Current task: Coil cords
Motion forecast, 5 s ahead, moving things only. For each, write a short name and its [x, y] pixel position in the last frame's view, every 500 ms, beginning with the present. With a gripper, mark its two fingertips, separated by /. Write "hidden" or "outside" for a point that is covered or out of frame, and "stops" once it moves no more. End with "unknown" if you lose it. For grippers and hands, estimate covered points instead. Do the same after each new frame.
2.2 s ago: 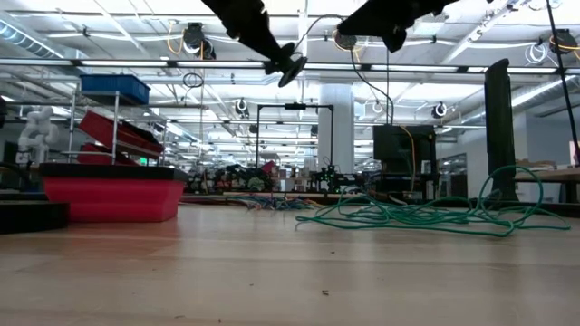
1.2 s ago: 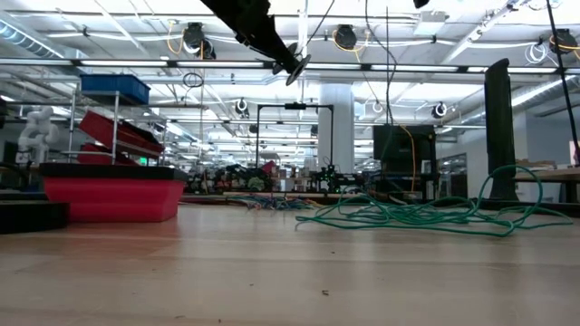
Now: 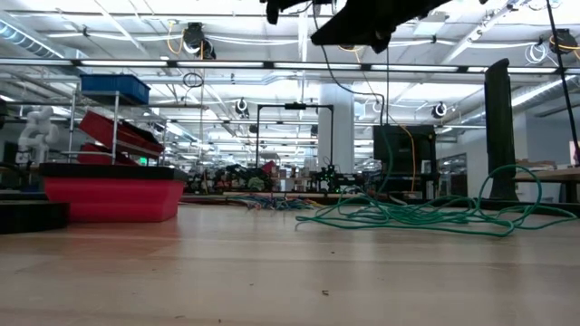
black spool: [319, 1] hidden [296, 30] [289, 63] [302, 55] [321, 35] [315, 24] [305, 13] [295, 2] stops
robot's left gripper: outside outside [300, 5]/outside [285, 59]/[285, 55] [308, 62]/[310, 60] [320, 37]/[322, 32] [314, 21]/[315, 15] [303, 1]/outside outside outside outside
robot's right gripper: [314, 42]/[314, 42] [319, 74]/[319, 74] [327, 77]/[327, 77] [331, 50]/[331, 50] [322, 38]/[322, 38] [314, 56]/[314, 56] [313, 57]/[313, 57] [313, 55]/[313, 55] [317, 69]/[318, 69] [317, 68]/[317, 68] [316, 64]/[318, 69]

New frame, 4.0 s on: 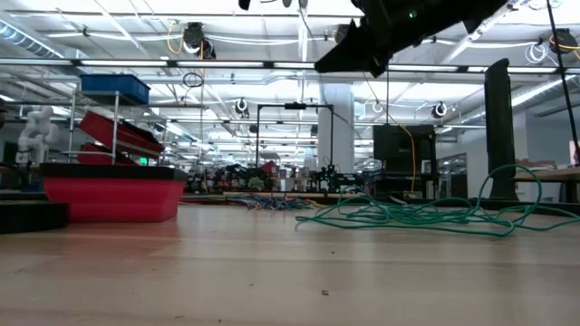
black spool: [295, 2] [294, 2] [293, 1] [292, 1] hidden hidden hidden [297, 40] [287, 83] [304, 76] [326, 63]
robot's left gripper: outside outside outside outside outside outside outside [294, 50]/[292, 42] [287, 80]/[288, 78] [302, 80]/[305, 79] [325, 60]/[328, 56]
robot's right gripper: [317, 69]/[318, 69] [317, 68]/[317, 68] [316, 64]/[318, 69] [302, 82]/[305, 86] [302, 90]/[302, 91] [304, 98]/[304, 98] [314, 116]/[314, 116] [323, 102]/[323, 102] [333, 80]/[333, 80] [328, 65]/[328, 65] [319, 86]/[319, 86]

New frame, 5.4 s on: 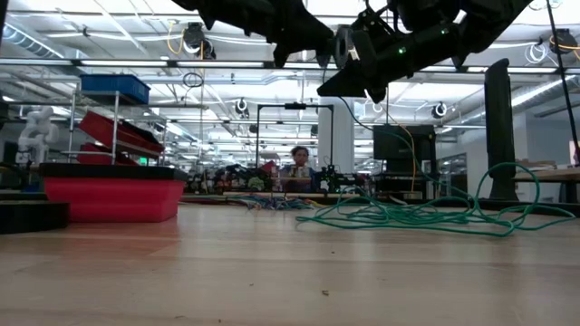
black spool: [334, 47] [323, 33] [316, 28] [304, 38] [288, 68] [272, 107] [284, 119] [295, 130] [317, 154] [345, 187] [356, 200]
green cord: [429, 202] [429, 202] [428, 202] [428, 202] [428, 202] [428, 202] [425, 202] [423, 201] [421, 204] [420, 209] [420, 211]
robot's left gripper: [331, 43]/[333, 35] [320, 28]/[319, 18] [313, 25]/[310, 14] [302, 32]/[299, 19] [275, 80]/[273, 72] [269, 103]/[268, 101] [284, 91]/[285, 92] [305, 67]/[308, 66] [300, 78]/[301, 77] [278, 103]/[279, 100] [285, 139]/[287, 135]
robot's right gripper: [320, 93]/[320, 93] [322, 99]/[322, 99] [322, 103]/[322, 103] [326, 112]/[326, 112] [326, 112]/[326, 113] [320, 99]/[320, 99] [310, 64]/[310, 65] [308, 53]/[308, 54] [312, 76]/[312, 76] [340, 134]/[342, 137] [366, 153]/[368, 153]

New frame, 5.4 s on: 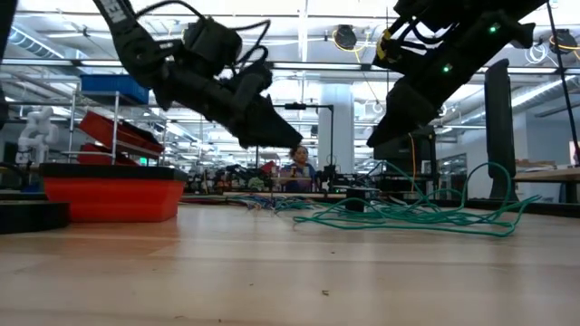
robot's left gripper: [299, 146]/[301, 141] [307, 154]/[310, 149] [310, 150]/[313, 144] [312, 145]/[315, 139] [313, 142]/[316, 137] [311, 147]/[314, 141] [311, 147]/[314, 142] [310, 149]/[313, 144] stops
robot's right gripper: [370, 144]/[373, 142] [365, 141]/[368, 141] [354, 132]/[357, 132] [346, 122]/[348, 125] [353, 144]/[355, 147] [353, 174]/[353, 177] [353, 174]/[353, 177] [348, 153]/[346, 156] [350, 167]/[348, 170] [355, 189]/[352, 191] [346, 182]/[341, 185]

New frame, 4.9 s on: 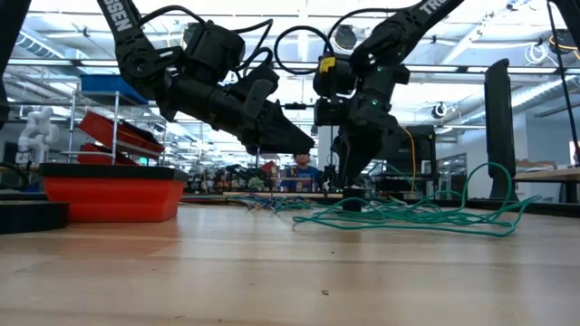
black spool: [353, 200] [353, 200] [352, 200] [352, 200] [352, 200] [352, 200] [353, 201] [353, 201] [345, 190] [348, 189] [351, 189]
robot's left gripper: [309, 151]/[313, 146] [309, 151]/[312, 146] [309, 151]/[312, 146] [309, 151]/[312, 147] [309, 152]/[312, 147] [309, 152]/[312, 147] [309, 152]/[312, 147] [309, 152]/[312, 147] [307, 146]/[311, 141] [297, 137]/[302, 132] [313, 152]/[319, 145]
robot's right gripper: [346, 184]/[342, 186] [351, 182]/[345, 186] [352, 199]/[347, 203] [348, 192]/[346, 193] [348, 191]/[346, 192] [349, 192]/[347, 193] [352, 192]/[348, 195] [352, 193]/[348, 195] [345, 175]/[343, 176] [344, 143]/[343, 144] [365, 150]/[363, 152]

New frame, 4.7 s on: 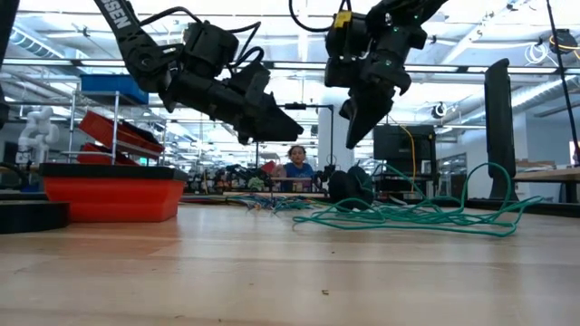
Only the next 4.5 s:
black spool: [351, 189] [351, 189] [351, 189] [351, 189] [350, 188] [345, 164] [324, 78] [310, 32] [312, 22] [316, 16]
robot's left gripper: [299, 138]/[303, 133] [321, 171]/[328, 166] [327, 164]/[338, 162] [333, 173]/[344, 171] [338, 181]/[343, 181] [339, 150]/[339, 150] [312, 67]/[313, 67] [302, 24]/[302, 24] [304, 18]/[304, 18] [307, 11]/[307, 11]
robot's right gripper: [351, 146]/[351, 147] [377, 149]/[375, 150] [381, 117]/[379, 118] [379, 114]/[376, 115] [380, 113]/[377, 115] [387, 116]/[385, 117] [367, 107]/[368, 106] [347, 103]/[350, 104] [334, 104]/[338, 106] [329, 117]/[332, 118]

